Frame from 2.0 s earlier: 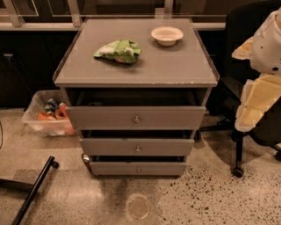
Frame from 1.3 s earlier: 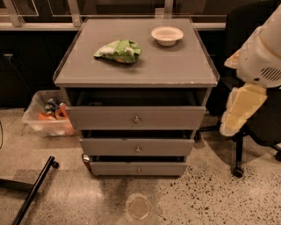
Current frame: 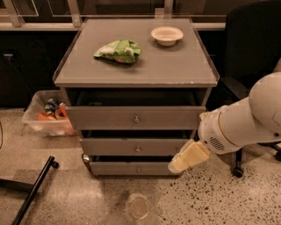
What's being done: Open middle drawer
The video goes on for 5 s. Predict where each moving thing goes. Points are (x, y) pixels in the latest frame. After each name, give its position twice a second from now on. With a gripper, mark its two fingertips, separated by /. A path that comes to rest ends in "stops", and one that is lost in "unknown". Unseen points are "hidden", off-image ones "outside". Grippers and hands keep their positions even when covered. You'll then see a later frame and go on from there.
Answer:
robot gripper: (200, 116)/(172, 169) (192, 119)/(165, 171) (177, 124)/(154, 174) (160, 130)/(141, 178) (149, 133)/(132, 182) (144, 135)/(128, 184) (144, 137)/(128, 185) (145, 140)/(130, 184) (142, 141)/(129, 183) (138, 140)/(127, 181) (135, 138)/(124, 178)

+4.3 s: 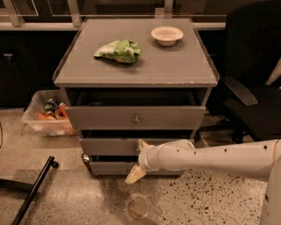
robot gripper: (140, 140)/(128, 182) (136, 138)/(125, 179) (133, 137)/(122, 175) (130, 135)/(120, 173) (128, 135)/(119, 171) (127, 134)/(118, 167) (127, 132)/(117, 163) (125, 132)/(116, 157) (123, 136)/(118, 152) (122, 139)/(119, 150) (122, 142)/(119, 153)

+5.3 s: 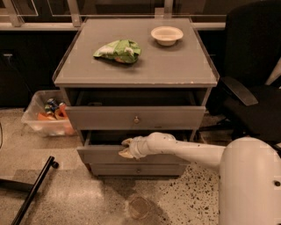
gray drawer with metal knob: (137, 148) (137, 150) (137, 151) (137, 152) (137, 153) (137, 157) stops
robot gripper: (122, 142)/(119, 153) (124, 147)/(120, 164) (128, 146)/(123, 174) (130, 145)/(124, 179) (127, 152)/(124, 173) (127, 160)/(125, 173) (127, 161)/(126, 172) (127, 161)/(126, 172) (127, 158)/(127, 179) (128, 155)/(128, 188) (129, 158)/(129, 197)

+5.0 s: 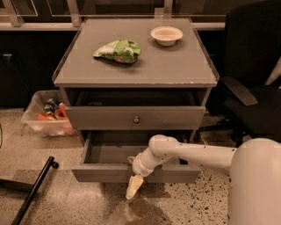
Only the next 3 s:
gray drawer with metal knob: (137, 158) (136, 161) (136, 164) (136, 167) stops
robot gripper: (129, 158)/(129, 197) (129, 165)/(129, 196) (129, 172)/(129, 194) (129, 179)/(129, 193) (129, 181)/(129, 193) (129, 182)/(130, 193) (128, 184)/(130, 190)

